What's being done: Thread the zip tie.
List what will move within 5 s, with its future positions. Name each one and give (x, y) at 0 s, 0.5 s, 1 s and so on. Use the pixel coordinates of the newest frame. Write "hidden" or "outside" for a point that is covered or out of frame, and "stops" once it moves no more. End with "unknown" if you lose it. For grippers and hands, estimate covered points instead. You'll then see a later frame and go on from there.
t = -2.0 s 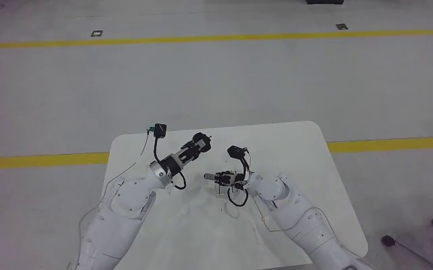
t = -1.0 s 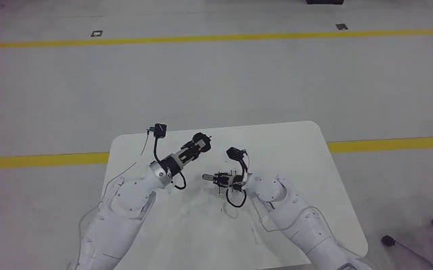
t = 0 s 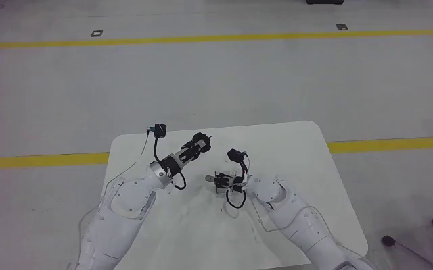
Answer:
black zip tie: (216, 182) (215, 182) (215, 182) (215, 182) (214, 182) (213, 181) (214, 180) (217, 177) (221, 172) (225, 167) (236, 158)
robot's right gripper: (215, 180) (216, 180) (216, 179) (216, 180) (215, 180) (215, 179) (216, 179) (218, 177) (219, 177) (229, 165) (231, 164)

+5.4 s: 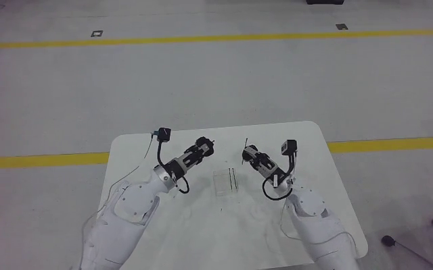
black zip tie: (244, 151) (257, 140) (258, 126) (244, 131) (240, 133) (232, 136) (225, 140) (225, 140) (219, 140) (214, 140) (210, 140)
black zip tie: (203, 148) (206, 155) (202, 159) (199, 156) (196, 156) (193, 158) (190, 160) (189, 160) (185, 159) stops
robot's left gripper: (207, 145) (210, 152) (207, 156) (203, 152) (202, 152) (197, 155) (194, 156) (192, 157) (186, 157) stops
robot's right gripper: (248, 151) (261, 141) (261, 129) (247, 133) (247, 132) (239, 140) (230, 142) (231, 142) (220, 142) (216, 141) (216, 141)

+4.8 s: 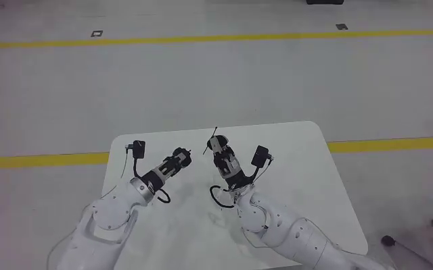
robot's left gripper: (184, 155) (186, 157) (189, 161) stops

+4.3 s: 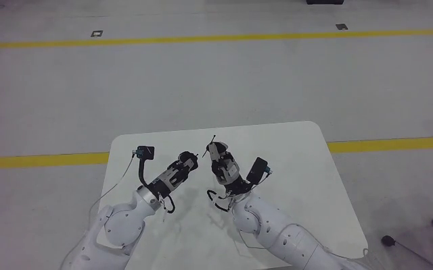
black zip tie: (209, 146) (209, 147) (208, 147) (208, 148) (208, 148) (207, 149) (204, 151) stops

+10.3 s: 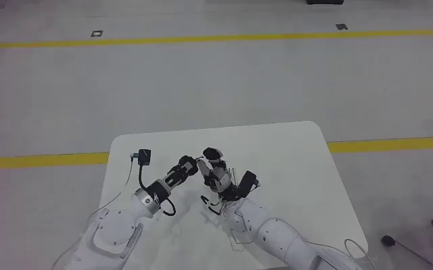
black zip tie: (196, 160) (198, 159) (200, 155) (202, 152) (205, 149) (206, 146) (202, 142) (204, 143) (205, 145) stops
black zip tie: (187, 166) (187, 166) (190, 165) (193, 164) (196, 163) (198, 161) (196, 159) (197, 159) (199, 161) stops
robot's left gripper: (190, 164) (190, 164) (190, 164) (193, 160) (201, 161) (201, 159) (198, 155) (199, 156) (201, 159) stops
robot's right gripper: (206, 158) (219, 161) (224, 160) (229, 161) (224, 163) (223, 160) (226, 157) (219, 157) (216, 158) stops

